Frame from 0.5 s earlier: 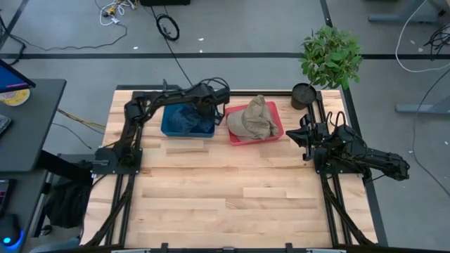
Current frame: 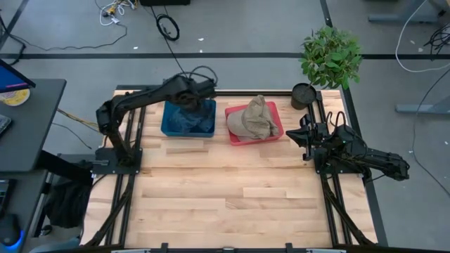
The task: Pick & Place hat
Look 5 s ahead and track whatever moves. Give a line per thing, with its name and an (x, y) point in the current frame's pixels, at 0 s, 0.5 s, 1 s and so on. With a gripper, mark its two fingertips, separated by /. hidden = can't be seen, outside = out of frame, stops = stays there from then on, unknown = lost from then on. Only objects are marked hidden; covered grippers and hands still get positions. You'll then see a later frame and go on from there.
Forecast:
robot's left gripper: (196, 109)/(196, 109) (183, 125)/(183, 125) (176, 127)/(176, 127) (191, 122)/(191, 122) (188, 134)/(188, 134) (203, 111)/(203, 111) (222, 110)/(222, 110) (211, 111)/(211, 111) (178, 111)/(178, 111) (155, 106)/(155, 107) (136, 120)/(136, 120)

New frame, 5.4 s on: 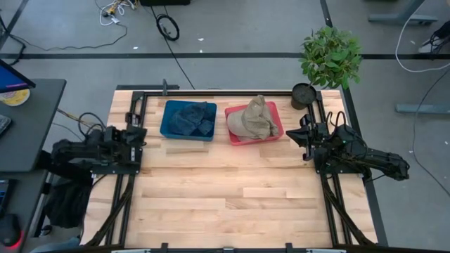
robot's left gripper: (145, 130)/(145, 130) (171, 144)/(171, 144) (175, 148)/(175, 148) stops

